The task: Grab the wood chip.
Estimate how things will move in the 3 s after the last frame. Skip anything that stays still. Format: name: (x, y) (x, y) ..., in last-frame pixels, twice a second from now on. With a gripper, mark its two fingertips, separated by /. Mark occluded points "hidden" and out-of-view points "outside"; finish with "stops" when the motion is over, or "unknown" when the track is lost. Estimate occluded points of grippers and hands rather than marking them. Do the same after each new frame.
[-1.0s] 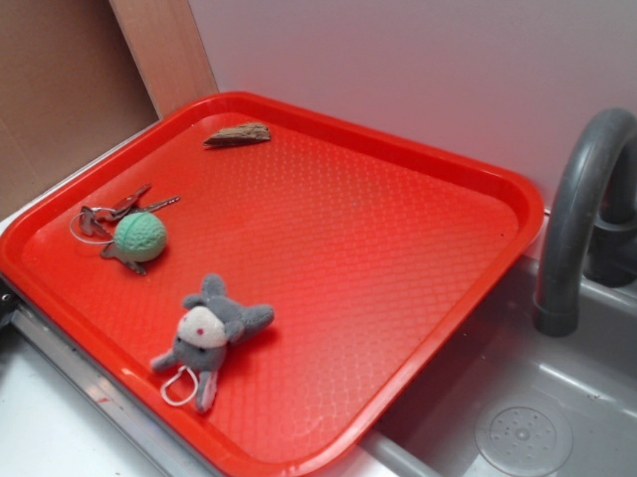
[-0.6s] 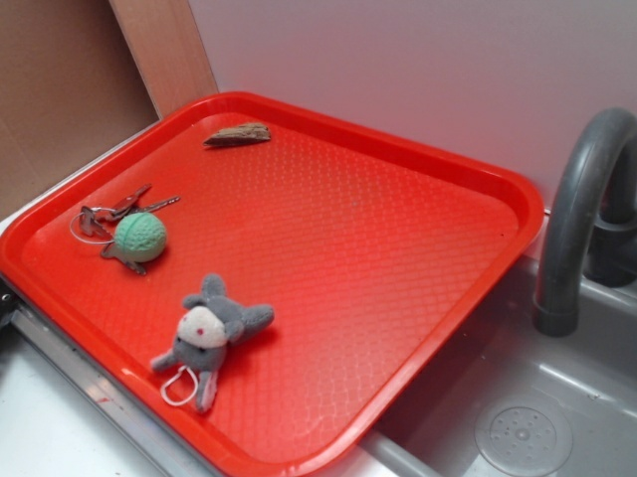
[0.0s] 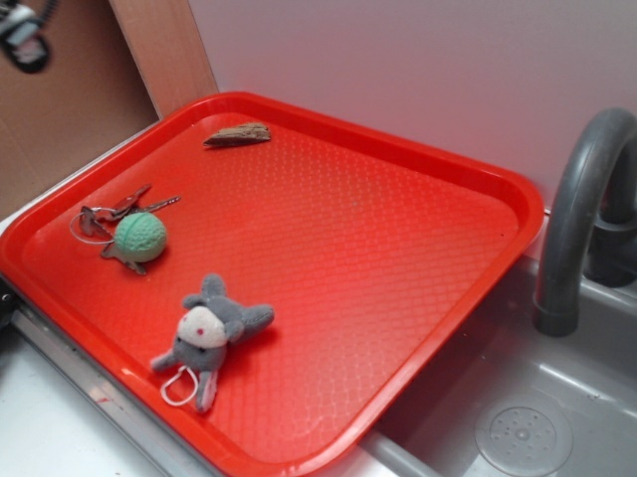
brown wood chip: (239, 136) (239, 136) (239, 136) (240, 136) (240, 138) (222, 107) (185, 39)
robot's right gripper: outside (108, 43)/(119, 73) (192, 81)/(202, 102) (212, 105)/(217, 131) (221, 114)/(222, 132) (219, 116)/(219, 136) (155, 8)/(166, 20)

